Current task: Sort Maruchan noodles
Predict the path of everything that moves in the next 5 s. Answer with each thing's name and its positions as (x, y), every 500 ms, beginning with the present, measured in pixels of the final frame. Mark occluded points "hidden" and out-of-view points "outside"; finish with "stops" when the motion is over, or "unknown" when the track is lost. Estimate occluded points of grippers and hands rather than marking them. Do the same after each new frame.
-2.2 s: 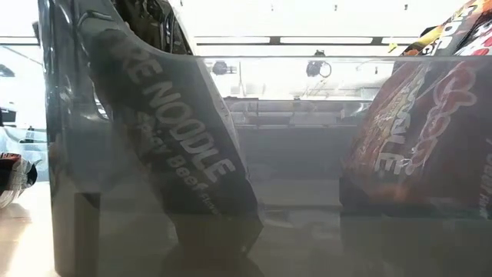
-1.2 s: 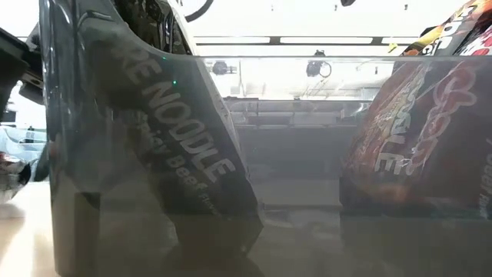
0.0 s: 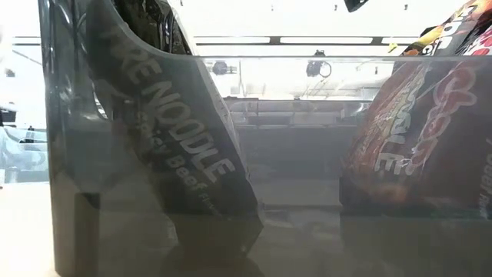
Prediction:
black and orange Maruchan Fire Noodle packet: hidden hidden hidden (237, 38) (249, 61) (282, 102) (287, 107) stops
black and white spicy beef noodle packet: hidden hidden hidden hidden hidden hidden hidden (450, 19) (448, 23) (445, 27) (444, 30)

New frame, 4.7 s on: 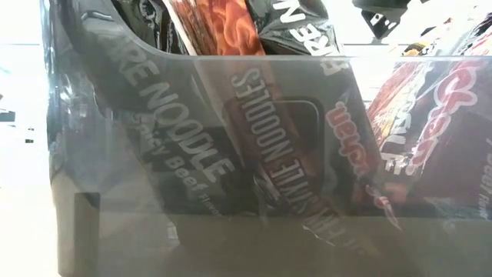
black and white spicy beef noodle packet: (444, 27) (444, 32) (444, 32) (444, 32) (444, 32) (444, 32) (444, 31) (444, 27) (444, 26) (444, 25) (431, 20)

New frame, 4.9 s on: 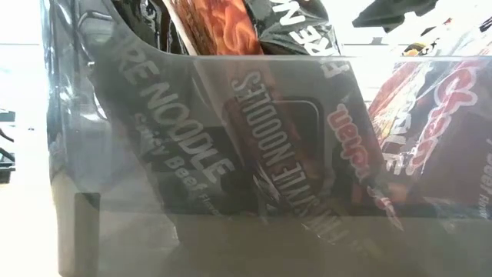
black and white spicy beef noodle packet: (440, 23) (396, 8) (407, 50) (415, 66) (422, 82) (429, 99) stops

